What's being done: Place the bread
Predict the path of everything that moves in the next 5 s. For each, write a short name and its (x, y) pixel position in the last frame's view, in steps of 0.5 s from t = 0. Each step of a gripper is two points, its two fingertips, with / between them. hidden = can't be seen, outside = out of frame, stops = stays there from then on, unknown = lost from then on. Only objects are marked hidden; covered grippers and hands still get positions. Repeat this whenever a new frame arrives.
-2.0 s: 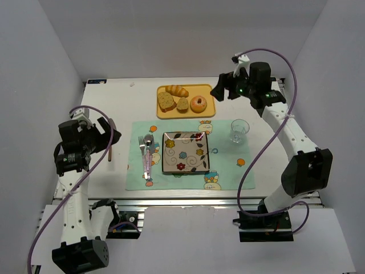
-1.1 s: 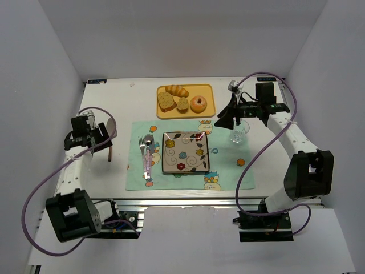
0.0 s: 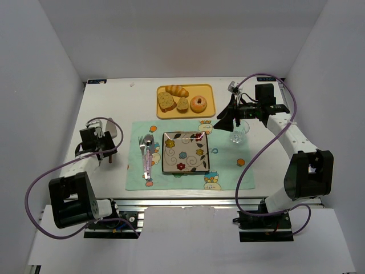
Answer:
metal cake server with wooden handle: (111, 138) (111, 137) (110, 138) (109, 137) (128, 112) (161, 118) (174, 121) (179, 119) (179, 115) (177, 116) (175, 116)
robot's left gripper: (106, 151)/(115, 148) (107, 151)/(114, 149) (110, 150)/(111, 149) (109, 150)/(110, 149) (116, 131)/(117, 131) (158, 121)/(159, 121) (171, 127)/(172, 127) (173, 126)/(174, 125) (174, 122)/(175, 122) (172, 124)/(174, 124) (172, 126)/(173, 126)
robot's right gripper: (213, 126)/(216, 118) (213, 127)/(216, 118) (213, 127)/(217, 118) (213, 127)/(217, 118) (213, 127)/(217, 118) (220, 119)/(225, 111) (225, 114)/(231, 107) (224, 115)/(231, 108) stops

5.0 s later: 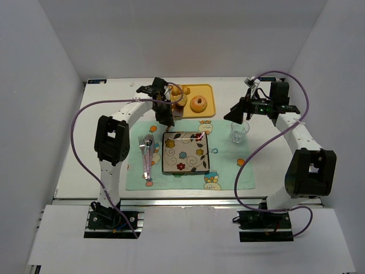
metal cake server with wooden handle: (175, 116) (177, 109) (178, 109) (179, 111) (177, 113) (177, 114) (178, 113) (179, 114) (177, 126) (180, 149) (186, 167)
small bread slice: (181, 100) (180, 97) (181, 98) (181, 99) (180, 100) (180, 100) (181, 100) (181, 99) (183, 108) (188, 132) (194, 153)
robot's left gripper: (172, 126)/(173, 125) (174, 119)/(176, 118) (175, 122)/(176, 121) (176, 120)/(177, 120) (175, 124)/(176, 124) (175, 124)/(176, 124) (175, 124)/(177, 124) (177, 121)/(178, 121) (171, 134)/(173, 134) (173, 165)/(174, 165) (177, 180)/(178, 180)

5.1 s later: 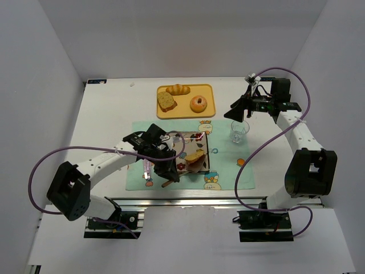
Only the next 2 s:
metal cake server with wooden handle: (188, 170) (188, 164) (131, 114) (112, 132) (113, 135)
robot's left gripper: (178, 181)/(179, 181) (181, 176)/(183, 175) (130, 129)/(132, 129) (110, 145)/(112, 145) (106, 149)/(115, 148)

